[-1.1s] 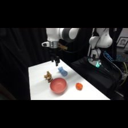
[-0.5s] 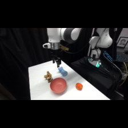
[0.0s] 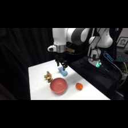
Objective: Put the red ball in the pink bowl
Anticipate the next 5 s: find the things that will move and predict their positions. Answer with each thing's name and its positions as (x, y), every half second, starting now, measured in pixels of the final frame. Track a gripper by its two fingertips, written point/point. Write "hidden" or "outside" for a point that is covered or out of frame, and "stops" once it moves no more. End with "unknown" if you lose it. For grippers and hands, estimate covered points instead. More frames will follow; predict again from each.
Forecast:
bumpy red ball: (79, 86) (79, 86) (79, 86) (79, 86) (79, 86) (79, 86) (79, 86) (79, 86) (78, 87) (78, 86) (76, 82)
gripper: (58, 66)/(64, 70) (65, 68)/(72, 73) (72, 72)/(80, 77) (74, 75)/(83, 80) (77, 78)/(86, 83) (77, 81)/(86, 86) (77, 83)/(85, 87) (76, 84)/(83, 89) (76, 86)/(80, 88) (78, 86)/(78, 86) (77, 83)/(77, 83)

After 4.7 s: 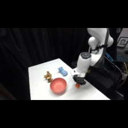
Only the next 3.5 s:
bumpy red ball: (78, 85) (75, 81) (71, 77) (64, 75) (59, 76) (57, 79) (57, 83) (57, 85)
gripper: (78, 85)/(78, 85) (75, 81)/(76, 81) (70, 76)/(71, 77) (63, 74)/(64, 74) (58, 75)/(58, 76) (56, 78)/(57, 79) (56, 80)/(58, 81) (55, 79)/(59, 83)

